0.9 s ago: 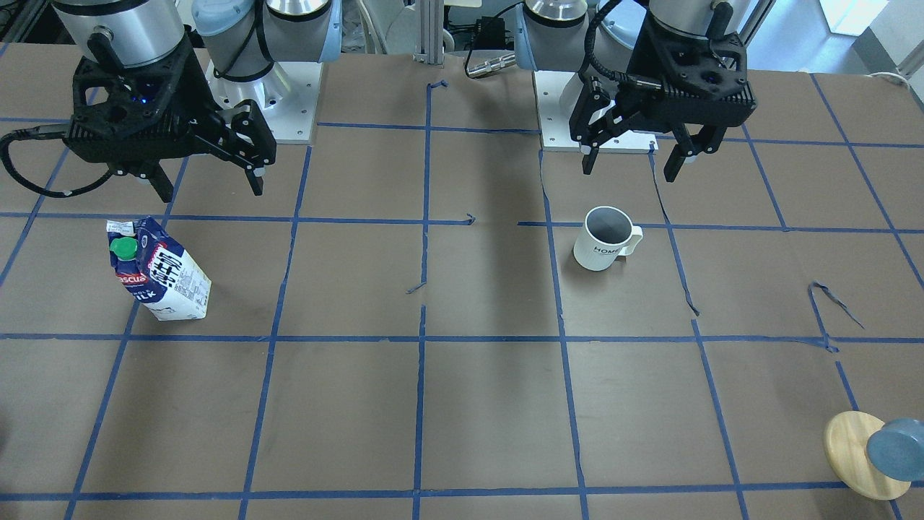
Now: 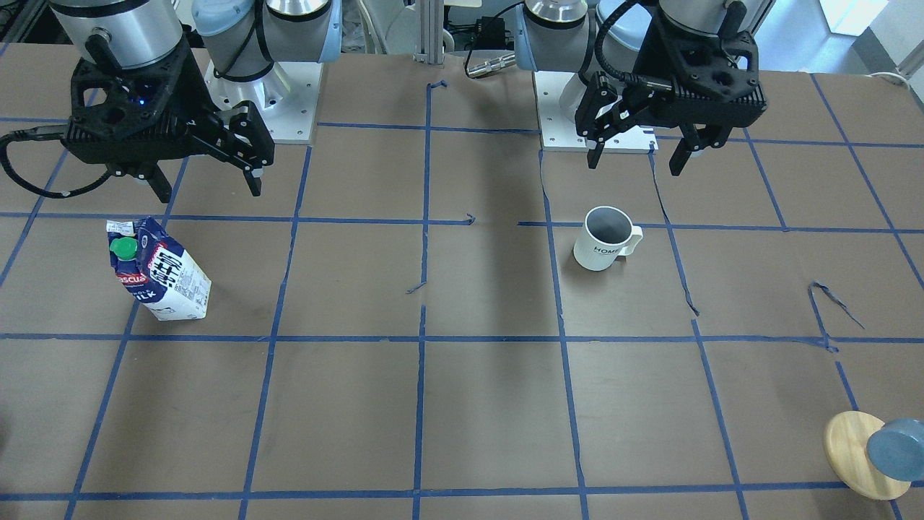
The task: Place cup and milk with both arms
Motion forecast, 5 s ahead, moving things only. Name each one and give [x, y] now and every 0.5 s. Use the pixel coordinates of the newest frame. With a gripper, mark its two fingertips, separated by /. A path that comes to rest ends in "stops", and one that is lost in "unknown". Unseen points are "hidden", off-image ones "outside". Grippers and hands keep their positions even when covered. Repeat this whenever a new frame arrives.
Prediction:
white mug: [605, 238] [605, 238] [605, 238] [605, 238] [605, 238] [605, 238] [604, 237] [602, 249] [585, 285] [514, 329] [443, 372]
robot's left gripper: [669, 171]/[594, 166] [671, 169]/[595, 163] [671, 164]/[596, 158] [661, 162]/[588, 155] [619, 184]/[561, 173] [603, 209]/[556, 201] [597, 220]/[568, 215] [586, 228]/[584, 228] [573, 271]/[571, 271] [492, 329]/[490, 329] [417, 368]/[415, 370]
robot's right gripper: [255, 192]/[174, 198] [255, 192]/[173, 198] [254, 192]/[173, 198] [253, 192]/[172, 198] [227, 198]/[147, 203] [158, 220]/[81, 224] [140, 245]/[72, 249] [152, 246]/[88, 250] [162, 242]/[100, 246] [153, 246]/[117, 248] [139, 248]/[117, 250]

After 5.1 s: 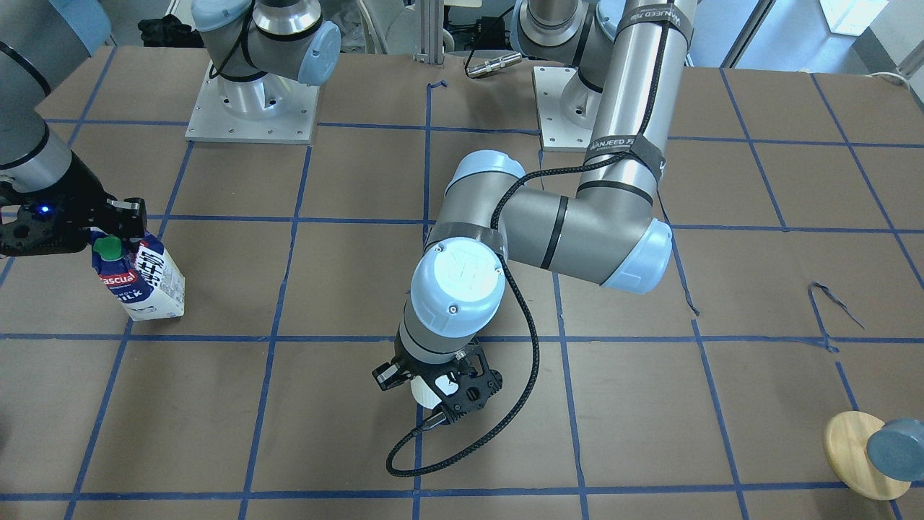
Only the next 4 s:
blue and white milk carton: [140, 274] [184, 301] [229, 327] [274, 353] [331, 377] [368, 390] stops
robot's left gripper: [414, 371]/[411, 373] [418, 373]/[397, 387] [482, 344]/[422, 364] [583, 248]/[513, 250] [606, 197]/[536, 192] [635, 191]/[565, 187] [645, 185]/[573, 180] stops
robot's right gripper: [137, 248]/[115, 250] [128, 254]/[104, 257] [189, 287]/[164, 289] [280, 324]/[256, 324] [353, 355]/[330, 354] [379, 365]/[357, 364] [383, 363]/[361, 363] [389, 359]/[329, 359] [295, 293]/[213, 299]

